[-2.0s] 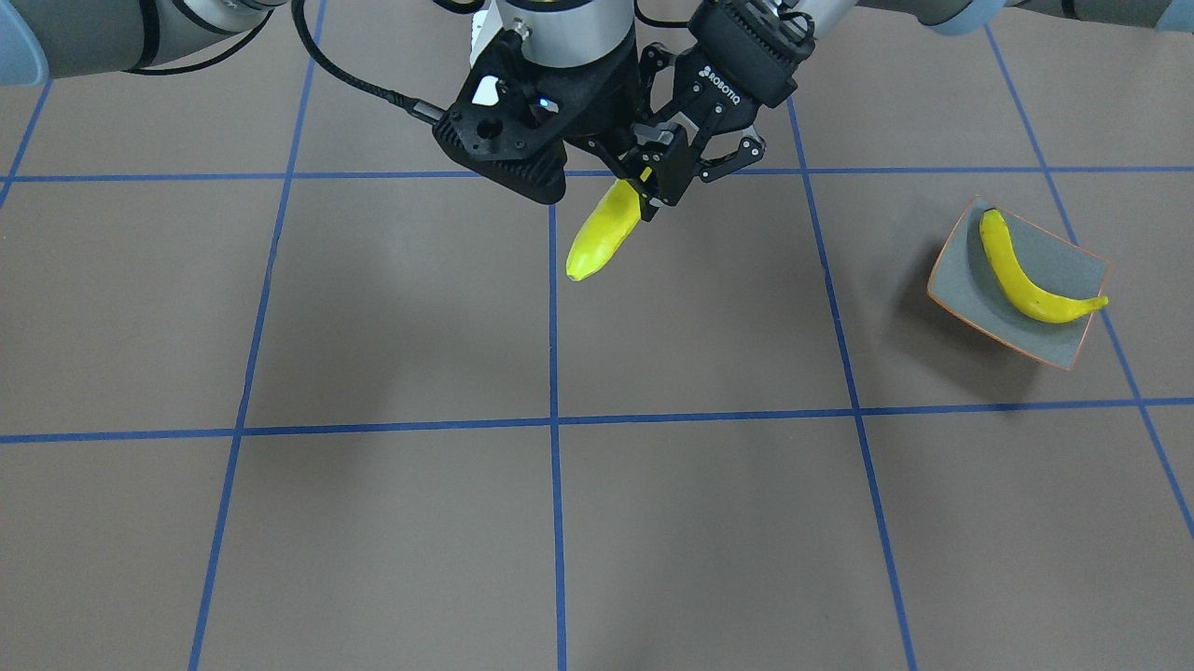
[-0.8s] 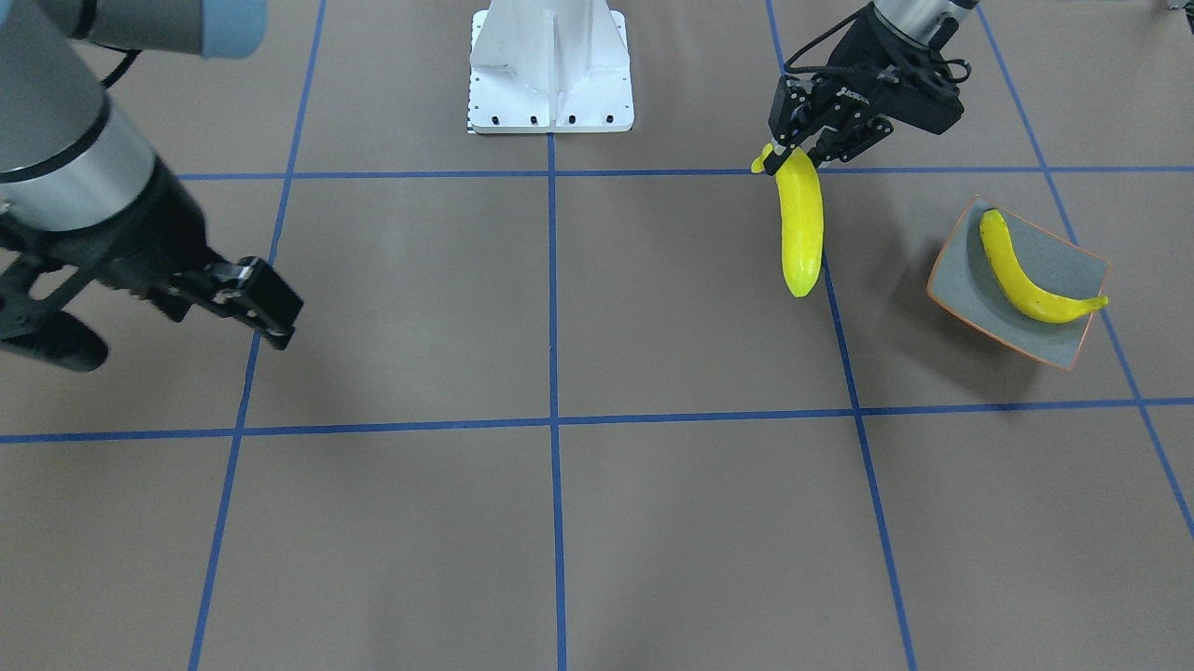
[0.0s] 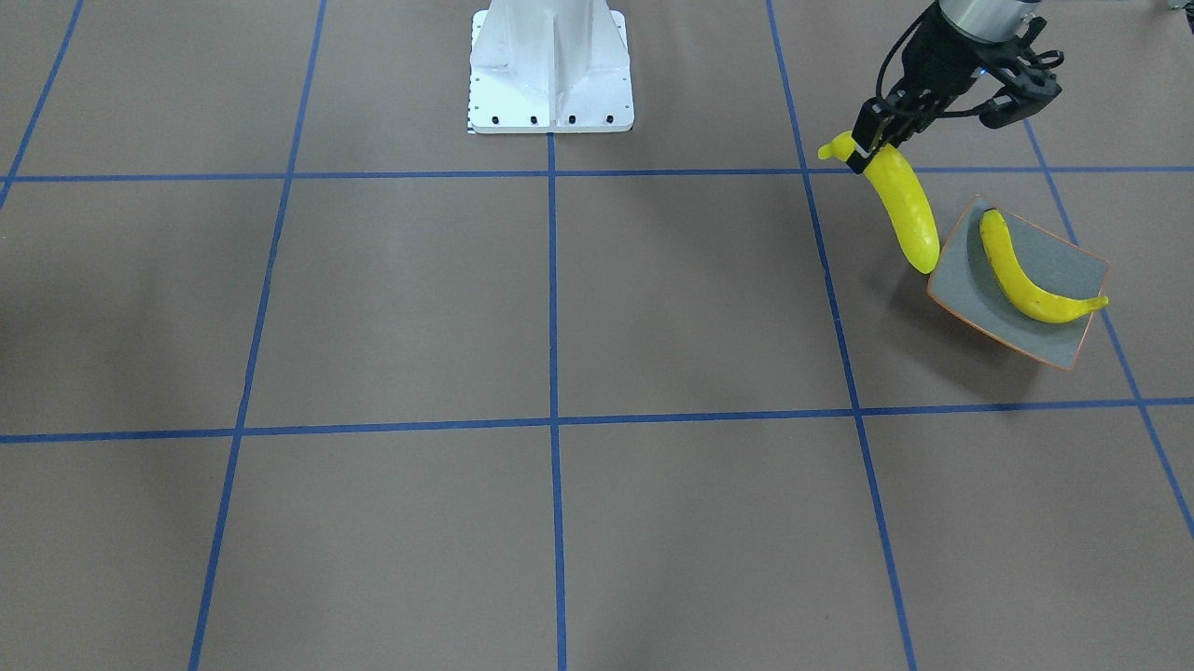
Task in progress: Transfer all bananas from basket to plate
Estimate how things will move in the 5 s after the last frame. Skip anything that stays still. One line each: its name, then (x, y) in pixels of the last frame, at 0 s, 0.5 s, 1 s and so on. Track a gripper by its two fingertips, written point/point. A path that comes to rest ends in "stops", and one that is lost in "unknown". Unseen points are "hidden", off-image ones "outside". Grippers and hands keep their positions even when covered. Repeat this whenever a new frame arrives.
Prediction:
bright yellow banana: (899, 199) (953, 234) (1006, 268) (1029, 274) (1034, 270) (1023, 266) (1022, 264) (1036, 266) (1033, 269) (1023, 273) (995, 282)
robot's left gripper: (871, 163)/(851, 170) (959, 190)/(936, 195) (1002, 230)/(977, 234) (1017, 236)/(993, 239) (1021, 234)/(997, 237) (1013, 233)/(990, 235) (1007, 229)/(984, 231) (1021, 231)/(999, 233) (1025, 237)/(1003, 239) (1032, 237)/(1003, 240) (1045, 236)/(1004, 240)

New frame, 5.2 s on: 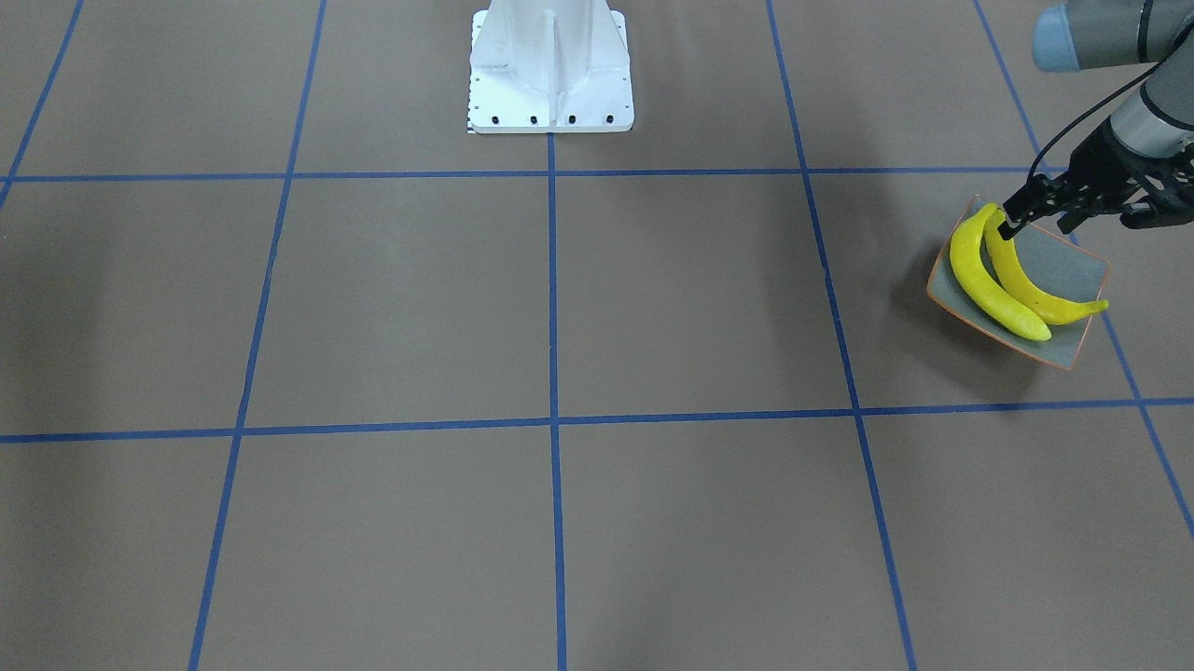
robot's left gripper: (1057, 232)/(1002, 237) (1069, 229)/(1015, 233) (1082, 231)/(1027, 232) (1099, 234)/(1038, 225) (1100, 240)/(1037, 229) (1099, 241)/(1036, 230) (1103, 242)/(1038, 230) (1108, 238)/(1042, 225) (1115, 232)/(1047, 217) (1121, 224)/(1053, 209) (1125, 214)/(1056, 198)

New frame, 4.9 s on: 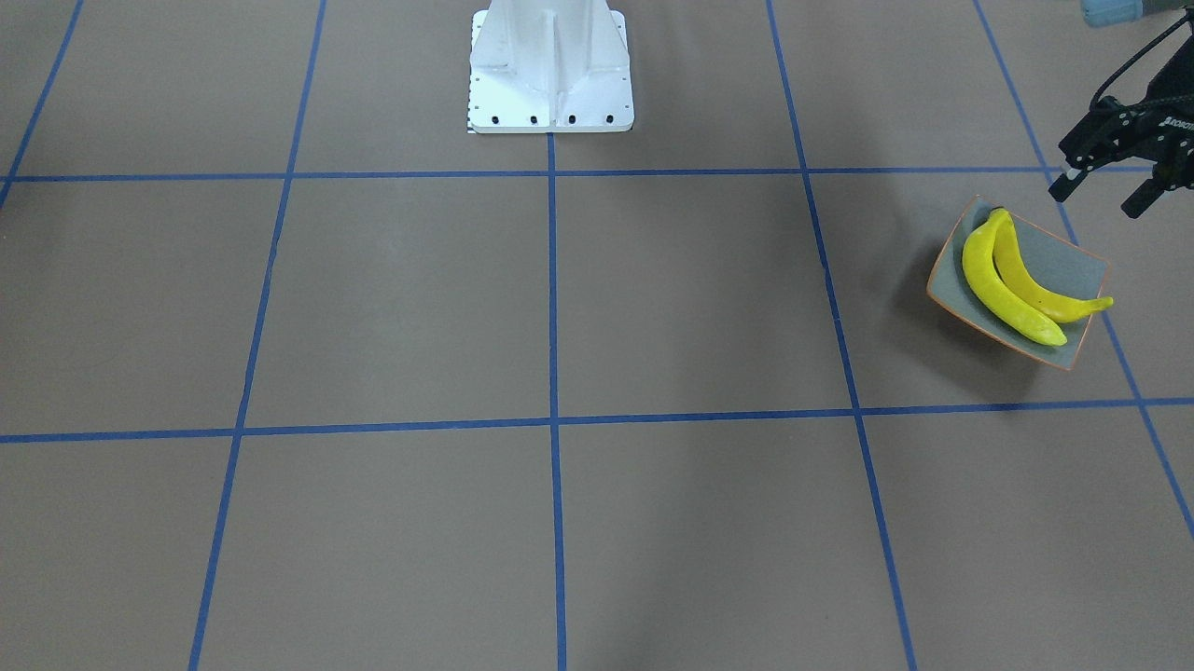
thick dark-tipped banana: hidden hidden hidden hidden hidden hidden hidden hidden (201, 320) (328, 286) (444, 246)
robot's left gripper: (1124, 216)/(1056, 200) (1129, 212)/(1060, 196) (1130, 210)/(1062, 195) (1129, 209)/(1061, 194) (1122, 210)/(1053, 191) (1104, 223)/(1032, 191) (1073, 240)/(1001, 203) (991, 251)/(918, 218) (899, 247)/(819, 219) (797, 233)/(717, 208) (738, 205)/(661, 177)
robot's right gripper: outside outside outside outside outside outside outside outside (157, 403)/(113, 393) (316, 362)/(274, 354) (411, 326)/(372, 324)

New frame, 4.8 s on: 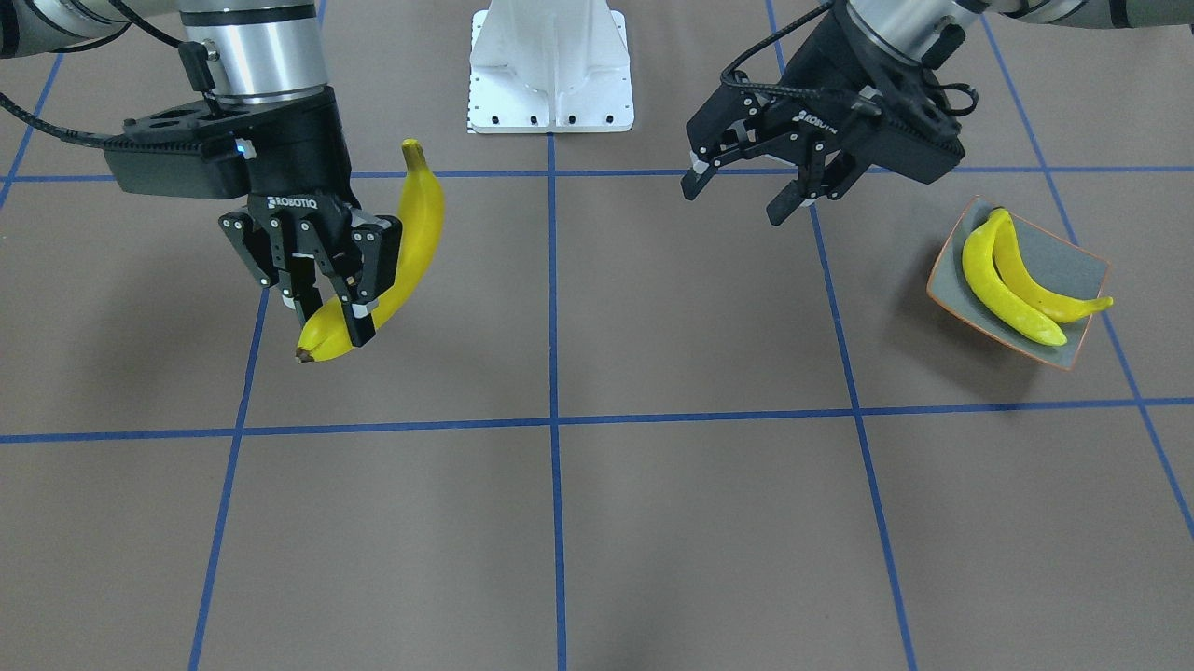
thick dark-tipped banana: (394, 268) (497, 223) (534, 207) (562, 195) (590, 183) (601, 177) (609, 173) (612, 175) (653, 187) (739, 212) (839, 237)
robot's left gripper: (768, 220)/(689, 194) (715, 192)/(640, 163) (697, 178)/(623, 151) (679, 166)/(607, 138) (660, 158)/(590, 127) (642, 152)/(579, 122) (624, 152)/(592, 136) (626, 154)/(593, 138) (647, 163)/(616, 149) (732, 187)/(705, 180) (867, 216)/(845, 220)
robot's right gripper: (359, 344)/(319, 338) (469, 301)/(432, 303) (531, 273)/(496, 280) (556, 253)/(521, 264) (575, 237)/(540, 250) (589, 225)/(554, 240) (595, 217)/(560, 233) (610, 181)/(540, 219) (550, 217)/(469, 248) (375, 339)/(288, 346) (165, 441)/(64, 440)

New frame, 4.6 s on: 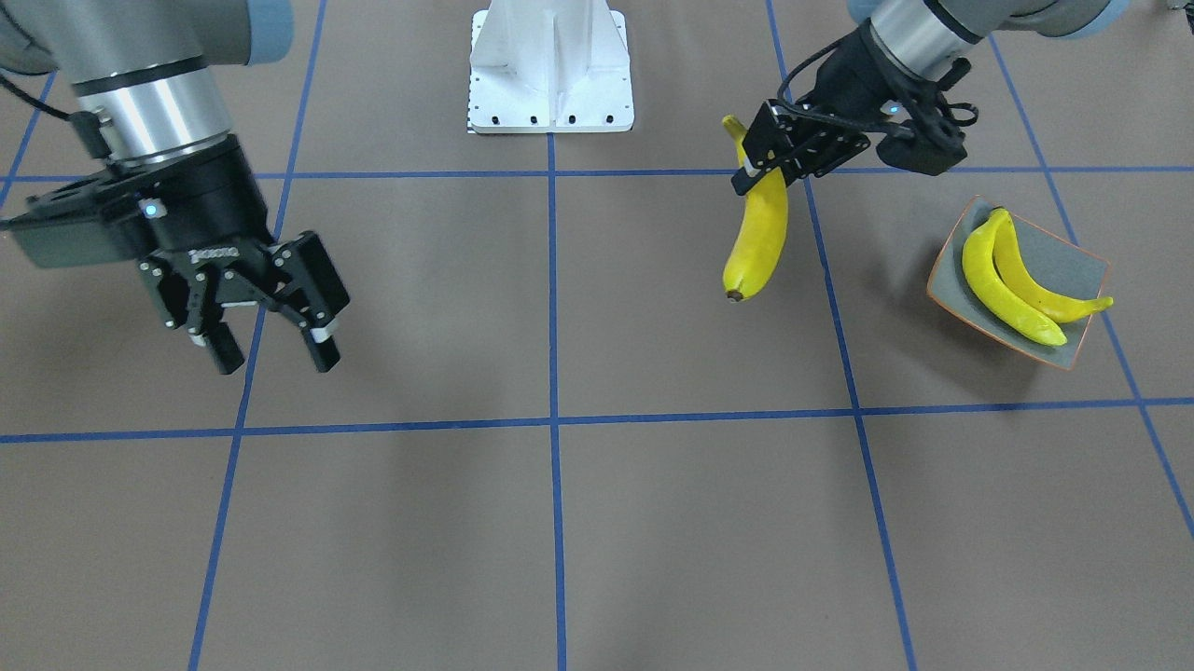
thick dark-tipped banana: (759, 218) (862, 243) (965, 267) (1017, 280) (1012, 280) (1008, 281) (1001, 286) (991, 296) stops
robot's left gripper: (760, 194)/(733, 190) (893, 219)/(873, 225) (957, 232)/(944, 247) (991, 239)/(982, 257) (988, 253)/(978, 270) (976, 247)/(965, 264) (974, 242)/(962, 258) (985, 229)/(959, 262) (975, 216)/(946, 244) (975, 204)/(937, 225) (950, 177)/(907, 189)
robot's right gripper: (329, 367)/(239, 370) (117, 454)/(11, 456) outside outside outside outside outside outside outside outside outside

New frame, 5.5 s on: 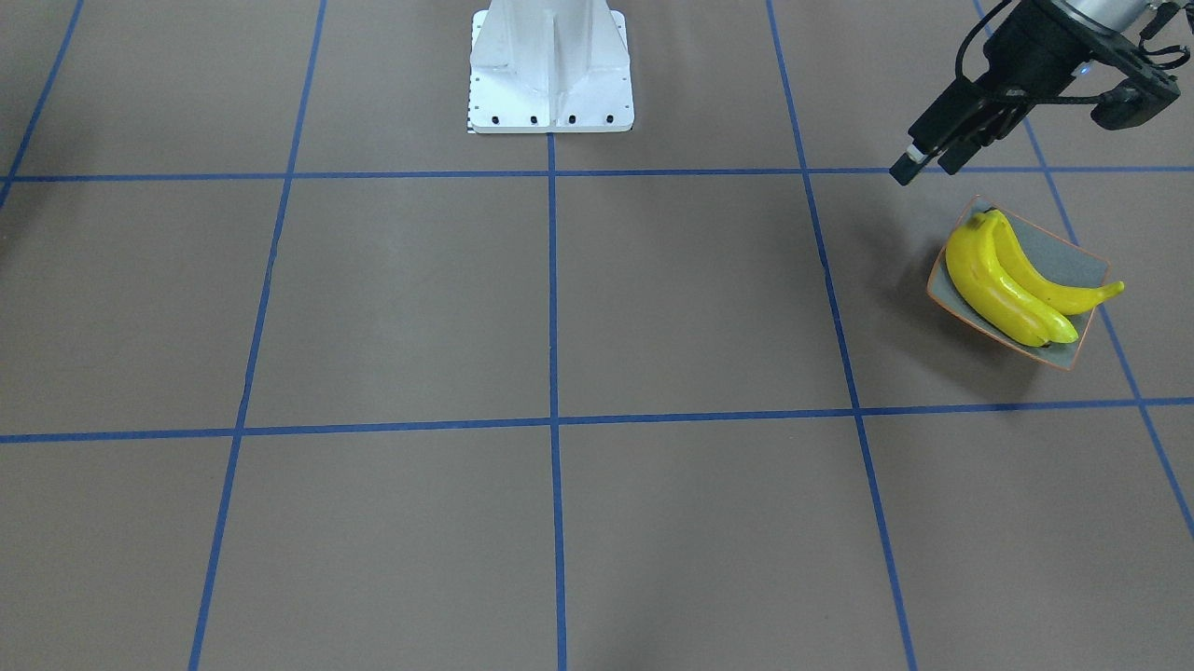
robot's left gripper: (942, 173)/(897, 181) (941, 171)/(896, 179) (941, 170)/(896, 177) (941, 169)/(896, 176) (941, 170)/(896, 177) (941, 170)/(896, 178) (927, 169)/(879, 171) (850, 168)/(794, 143) (740, 215)/(679, 179) (674, 192)/(596, 173) (645, 186)/(567, 182)
robot's right gripper: outside outside outside outside outside outside outside outside outside (51, 334)/(2, 358) (250, 301)/(206, 323)

